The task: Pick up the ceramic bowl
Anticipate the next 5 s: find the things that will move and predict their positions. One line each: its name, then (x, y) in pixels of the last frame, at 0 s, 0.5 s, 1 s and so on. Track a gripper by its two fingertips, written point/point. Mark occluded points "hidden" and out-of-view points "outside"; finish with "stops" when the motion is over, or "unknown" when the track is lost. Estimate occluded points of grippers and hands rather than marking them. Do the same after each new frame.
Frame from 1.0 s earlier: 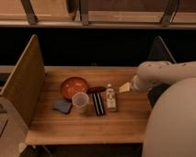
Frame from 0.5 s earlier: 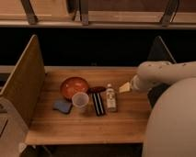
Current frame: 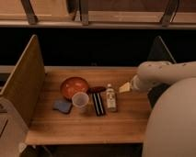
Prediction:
robot's right gripper: (122, 92)/(144, 92) (122, 92)/(144, 92) (122, 92)/(144, 92) (105, 87)/(124, 81) (96, 84)/(114, 76) (89, 82)/(106, 74) (85, 86)/(99, 77) (85, 87)/(99, 78) (81, 89)/(94, 79) (79, 88)/(90, 80) (82, 86)/(85, 83)

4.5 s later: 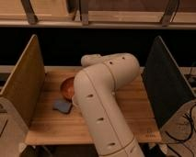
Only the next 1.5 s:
red-brown ceramic bowl: (74, 88) (77, 86) (79, 84) (81, 82)
robot's right gripper: (79, 88)/(90, 80) (82, 86)/(85, 83) (83, 81)/(84, 80) (87, 72)/(88, 72)

